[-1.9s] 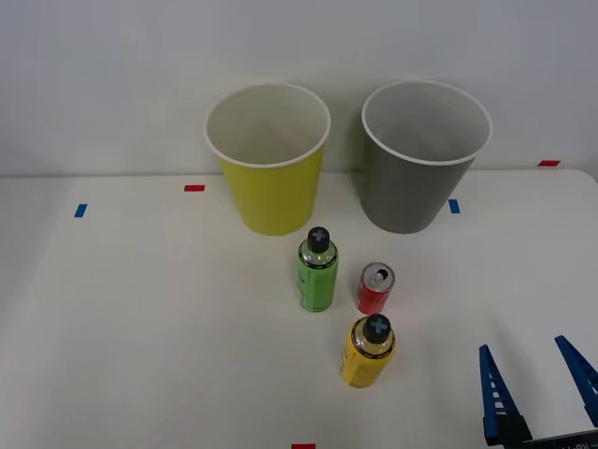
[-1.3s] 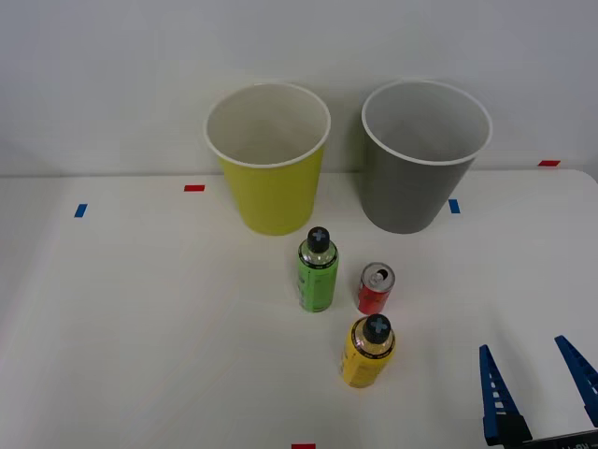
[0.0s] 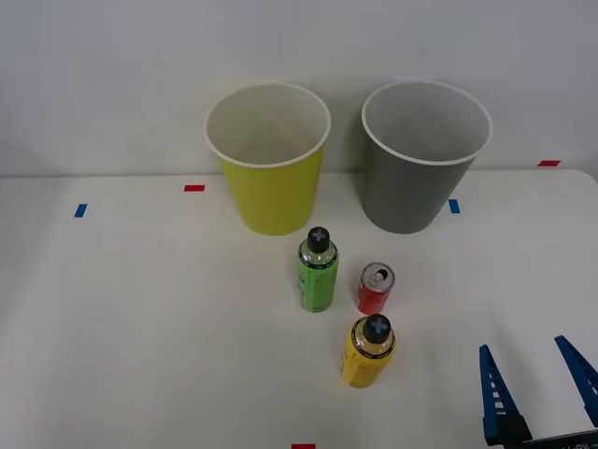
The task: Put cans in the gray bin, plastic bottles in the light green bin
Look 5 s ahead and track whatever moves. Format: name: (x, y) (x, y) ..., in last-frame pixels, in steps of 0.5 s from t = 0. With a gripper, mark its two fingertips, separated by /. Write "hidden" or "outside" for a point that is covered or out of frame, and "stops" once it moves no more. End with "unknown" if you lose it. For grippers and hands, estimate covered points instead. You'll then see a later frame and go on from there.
robot's right gripper: (488, 353)/(558, 345) (488, 353)/(558, 345) (485, 366)/(551, 361) (476, 376)/(550, 362) (444, 398)/(515, 374) (395, 413)/(459, 375) (360, 386)/(419, 350) (339, 364)/(397, 329) (331, 354)/(389, 318) (332, 350)/(390, 316) (344, 346)/(401, 314)

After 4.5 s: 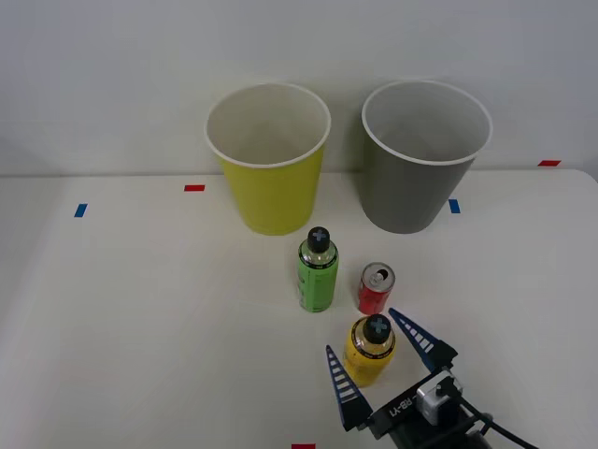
yellow plastic bottle with black cap: (368, 353) (370, 350) (372, 348) (372, 348) (373, 347) (378, 345) (390, 347) (417, 312) (413, 217) (370, 127) (320, 74)
robot's right gripper: (332, 350)/(390, 316) (344, 346)/(402, 314) (342, 339)/(400, 308) (336, 334)/(395, 303) (343, 327)/(382, 307) (354, 320)/(367, 313) (372, 322)/(386, 315) (395, 279)/(410, 273) (405, 176)/(419, 173) (351, 82)/(366, 82) (303, 31)/(319, 32)

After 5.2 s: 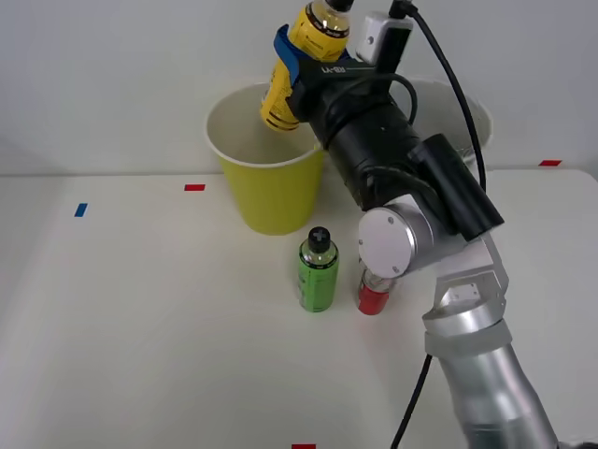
yellow plastic bottle with black cap: (304, 60) (298, 56) (292, 62) (278, 135) (267, 150) (266, 152) (269, 153) stops
robot's right gripper: (290, 29)/(305, 30) (286, 20)/(301, 20) (279, 24)/(294, 24) (252, 37)/(304, 35) (243, 44)/(307, 39) (243, 41)/(308, 36) (238, 18)/(309, 15) (308, 40)/(373, 47) (398, 126)/(462, 129) (470, 240)/(546, 239) (510, 318)/(595, 318)

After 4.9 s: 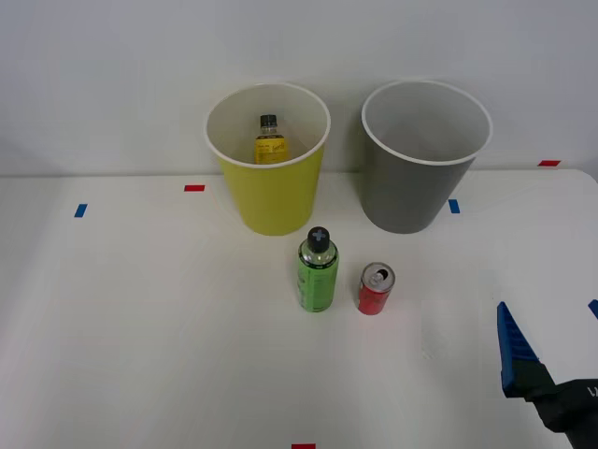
robot's right gripper: (506, 309)/(591, 308) (529, 368)/outside (537, 390)/outside (525, 391)/outside (505, 396)/(573, 402) (481, 399)/(549, 400) (477, 402)/(541, 403) (463, 397)/(531, 389) (460, 401)/(528, 390) (461, 411)/(530, 392) (460, 409)/(537, 390)

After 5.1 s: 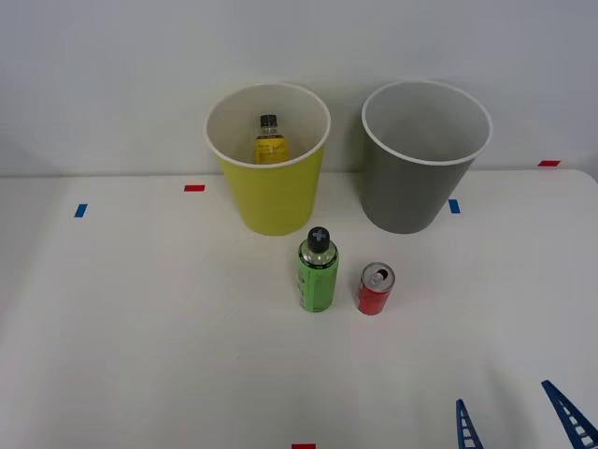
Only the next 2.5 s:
robot's right gripper: (465, 408)/(544, 391) (475, 414)/(559, 402) (477, 419)/(560, 407) stops

